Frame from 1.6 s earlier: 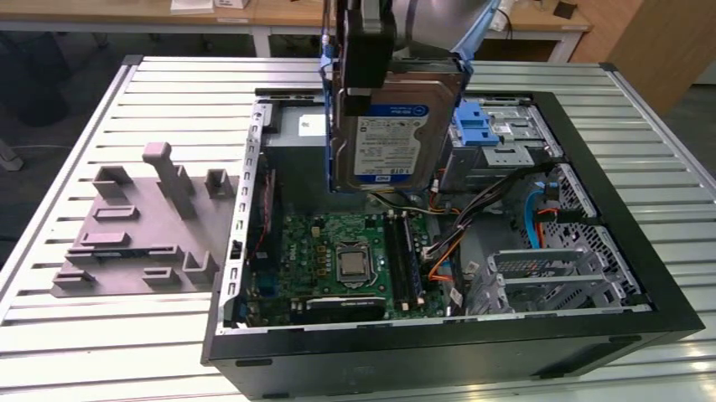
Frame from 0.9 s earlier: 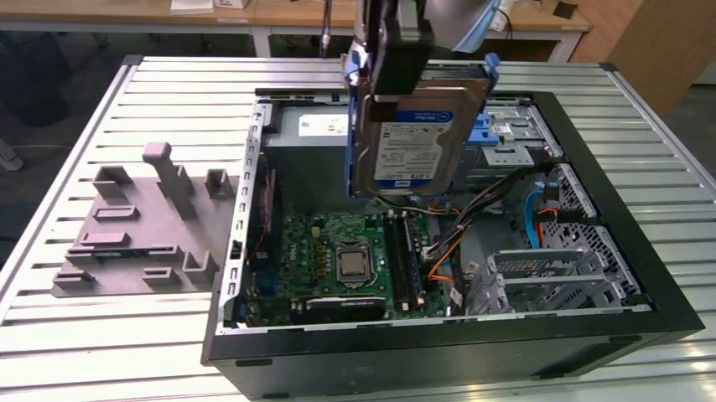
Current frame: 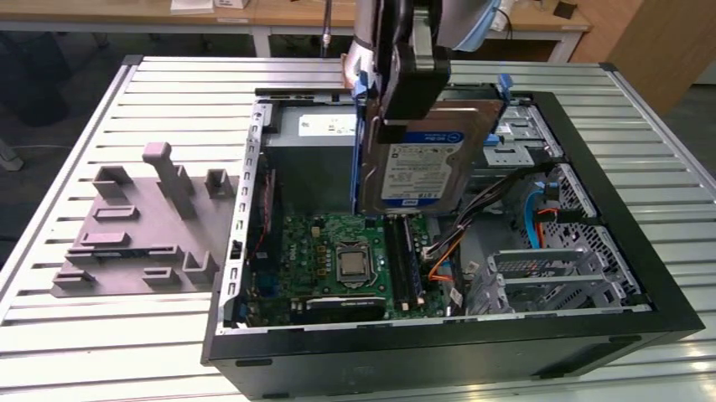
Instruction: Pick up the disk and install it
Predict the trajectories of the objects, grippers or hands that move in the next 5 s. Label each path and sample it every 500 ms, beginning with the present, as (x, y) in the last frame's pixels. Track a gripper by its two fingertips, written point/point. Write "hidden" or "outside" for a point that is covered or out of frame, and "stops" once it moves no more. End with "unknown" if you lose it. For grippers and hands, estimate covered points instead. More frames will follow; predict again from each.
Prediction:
hard disk in blue caddy: (427, 152) (440, 157) (448, 160) (449, 160) (450, 161) (452, 162) (454, 166) (455, 168) (456, 168) (456, 169) (459, 173)
black robot gripper: (389, 142)/(388, 127) (403, 147)/(402, 133) (412, 151)/(410, 136) (413, 151)/(411, 137) (414, 152)/(412, 137) (416, 153)/(414, 139) (417, 157)/(415, 142) (417, 159)/(415, 144) (418, 160)/(415, 145) (418, 161)/(416, 146) (420, 166)/(418, 152)

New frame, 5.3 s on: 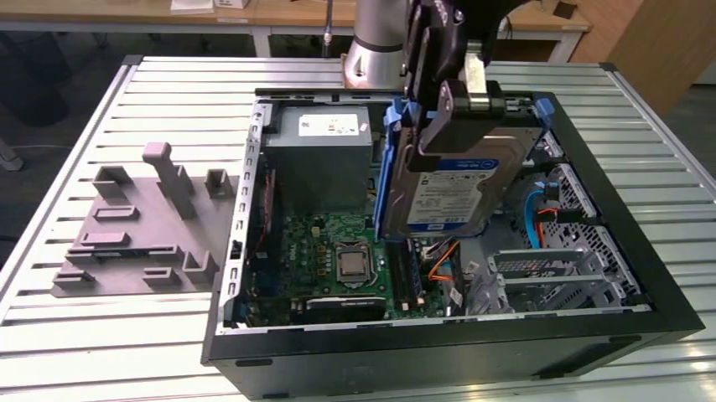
hard disk in blue caddy: (461, 176) (466, 178) (470, 180) (475, 182) (481, 184) (488, 190) (497, 197) (507, 203) (517, 204) (524, 205) (539, 206)
black robot gripper: (421, 170)/(418, 155) (426, 172)/(423, 157) (431, 174)/(428, 159) (437, 176)/(433, 161) (444, 179)/(441, 163) (452, 184)/(448, 169) (460, 193)/(456, 176) (471, 200)/(467, 183) (484, 202)/(479, 185) (493, 202)/(488, 186) (510, 204)/(504, 187)

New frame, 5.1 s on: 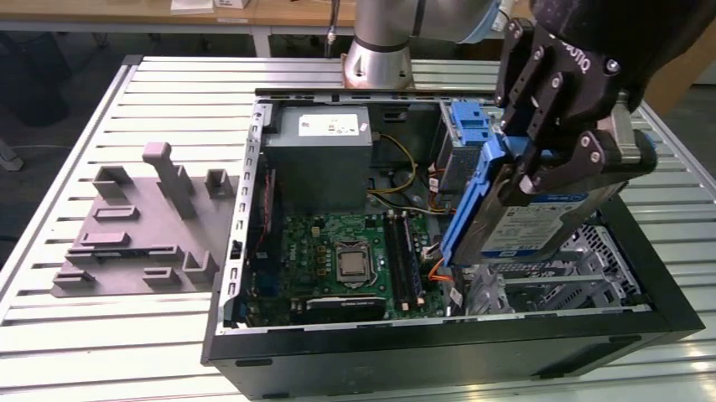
hard disk in blue caddy: (541, 207) (555, 209) (566, 210) (575, 209) (583, 209) (590, 210) (594, 211) (597, 212) (600, 212) stops
black robot gripper: (514, 204)/(507, 188) (528, 207)/(521, 190) (539, 209)/(532, 192) (549, 209)/(542, 192) (558, 209)/(550, 193) (566, 210)/(558, 193) (569, 210)/(562, 194) (573, 211)/(565, 194) (576, 211)/(569, 195) stops

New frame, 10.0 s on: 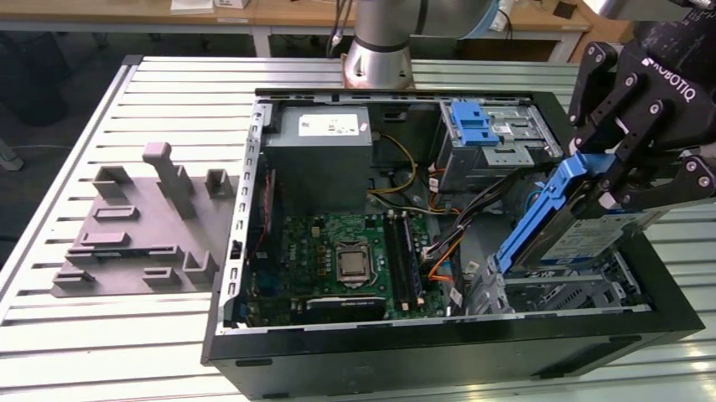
hard disk in blue caddy: (605, 219) (604, 220) (602, 222) (600, 224) (598, 226) (597, 227) (590, 233) (574, 246) (557, 259) (541, 272) (528, 283)
black robot gripper: (585, 219)/(577, 202) (584, 220)/(576, 204) (582, 222)/(574, 206) (581, 224)/(573, 208) (579, 226)/(571, 209) (577, 227)/(569, 210) (574, 228)/(566, 211) (569, 229)/(560, 211) (565, 230)/(555, 211) (560, 231)/(549, 211) (556, 233)/(544, 211)

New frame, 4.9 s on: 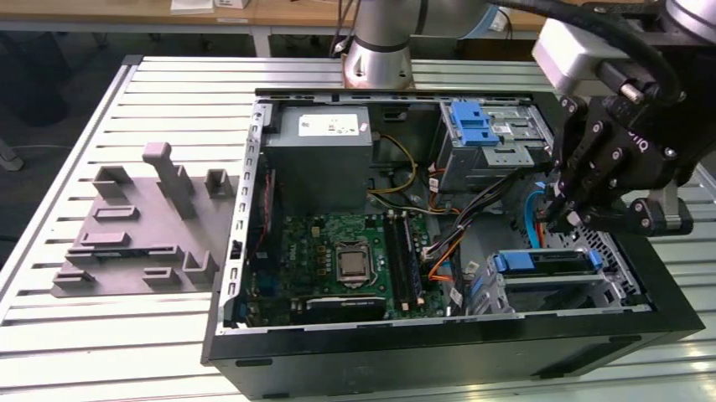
black robot gripper: (556, 232)/(545, 211) (554, 234)/(543, 212) (553, 234)/(541, 213) (553, 234)/(541, 213) (557, 234)/(546, 213) (566, 234)/(555, 213) (585, 233)/(573, 212) (594, 225)/(581, 204) (589, 217)/(578, 197) stops

